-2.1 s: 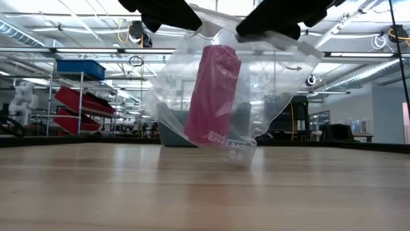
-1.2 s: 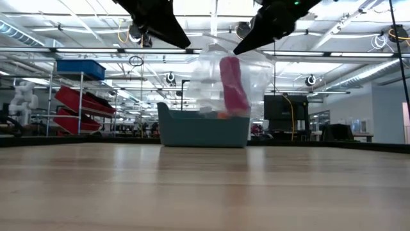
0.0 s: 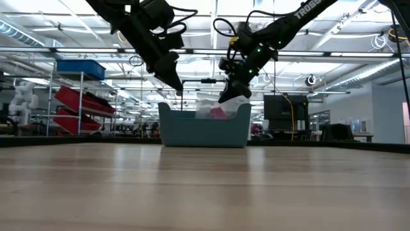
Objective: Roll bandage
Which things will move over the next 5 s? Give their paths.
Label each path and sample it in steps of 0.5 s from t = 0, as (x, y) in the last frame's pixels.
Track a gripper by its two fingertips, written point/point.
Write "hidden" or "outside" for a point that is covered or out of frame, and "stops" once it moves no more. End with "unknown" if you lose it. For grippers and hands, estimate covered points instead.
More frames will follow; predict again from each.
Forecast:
clear zipper bag: (220, 114) (218, 117) (215, 120) (214, 120) (215, 117) (216, 118) (215, 119) (220, 115) (229, 110) (236, 104) (243, 106)
teal plastic bin: (204, 127) (204, 127) (204, 127) (205, 127) (208, 124) (209, 126) (208, 128) (212, 125) (221, 119) (235, 118) (247, 122)
clear plastic container: (217, 117) (217, 117) (217, 117) (218, 117) (220, 117) (220, 117) (220, 118) (227, 116) (239, 112) (255, 110) (266, 112)
robot's left gripper: (179, 89)/(181, 90) (182, 92)/(184, 92) (188, 91)/(190, 90) (201, 118)/(202, 120) (206, 109)/(206, 113) (206, 113)/(205, 116) (203, 119)/(202, 123) (202, 136)/(202, 137) (209, 135)/(209, 136) (232, 101)/(233, 100) (245, 77)/(249, 72)
robot's right gripper: (220, 101)/(220, 101) (218, 99)/(217, 98) (218, 83)/(220, 80) (248, 53)/(247, 56) (255, 49)/(253, 53) (258, 51)/(256, 55) (263, 53)/(260, 57) (265, 55)/(263, 58) (276, 60)/(276, 60) (292, 42)/(290, 44) (297, 48)/(291, 58)

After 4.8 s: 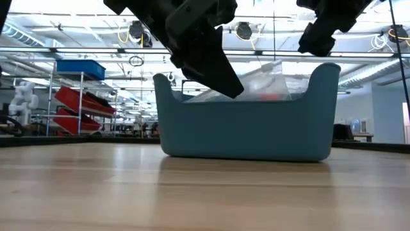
clear zipper bag: (242, 105) (243, 107) (243, 107) (241, 107) (245, 106) (256, 106) (260, 107) (260, 109) stops
robot's left gripper: (236, 94)/(240, 91) (243, 73)/(246, 69) (211, 36)/(213, 33) (208, 35)/(212, 31) (203, 40)/(207, 38) (189, 46)/(193, 46) (191, 44)/(195, 43) (188, 24)/(192, 22) outside (178, 23)/(179, 18) (182, 31)/(183, 25)
robot's right gripper: (307, 40)/(301, 49) (274, 54)/(270, 64) (282, 58)/(270, 67) (271, 82)/(263, 84) (257, 67)/(257, 67) (286, 53)/(286, 53) (302, 73)/(303, 74) (313, 23)/(312, 30) outside outside (336, 12)/(336, 12)

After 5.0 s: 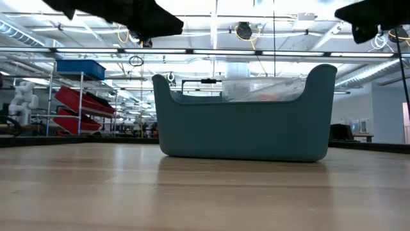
robot's left gripper: (182, 31)/(183, 25) (177, 49)/(177, 43) (170, 56)/(169, 50) (151, 53)/(149, 46) (133, 62)/(130, 54) (127, 72)/(123, 64) (124, 74)/(120, 68) (121, 80)/(118, 76) (118, 77)/(118, 77) (119, 81)/(119, 80) (118, 92)/(118, 91)
robot's right gripper: (336, 12)/(336, 12) (331, 32)/(331, 32) (322, 43)/(322, 43) (320, 45)/(320, 45) (320, 30)/(320, 30) (320, 35)/(320, 35) (319, 41)/(319, 41) (316, 48)/(316, 48) (318, 55)/(318, 55) (322, 57)/(322, 57) (322, 57)/(322, 57)

